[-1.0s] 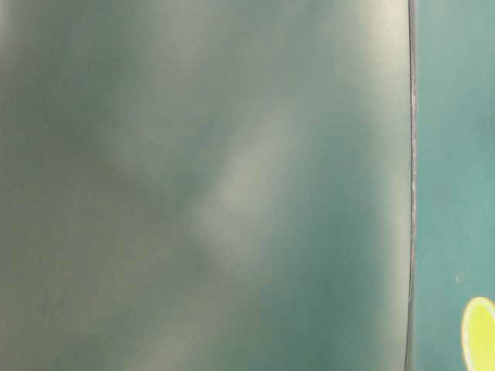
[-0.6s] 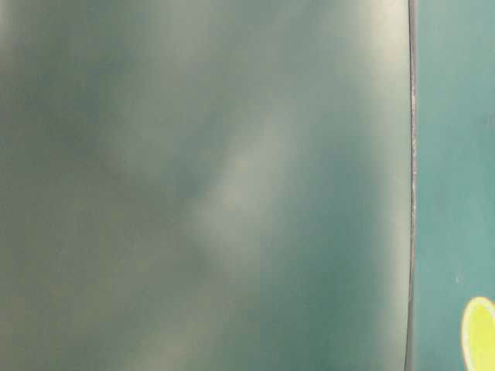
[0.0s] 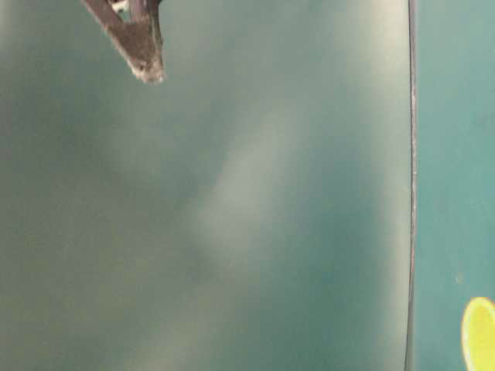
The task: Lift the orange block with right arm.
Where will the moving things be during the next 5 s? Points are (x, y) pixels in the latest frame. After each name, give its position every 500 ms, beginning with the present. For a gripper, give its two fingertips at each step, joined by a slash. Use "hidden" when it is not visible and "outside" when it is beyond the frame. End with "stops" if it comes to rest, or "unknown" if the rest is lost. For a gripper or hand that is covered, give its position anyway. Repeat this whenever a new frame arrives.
black robot gripper: (145, 70)/(155, 80) (192, 112)/(202, 131) (265, 152)/(265, 174) (491, 176)/(453, 196) outside outside outside outside outside outside outside

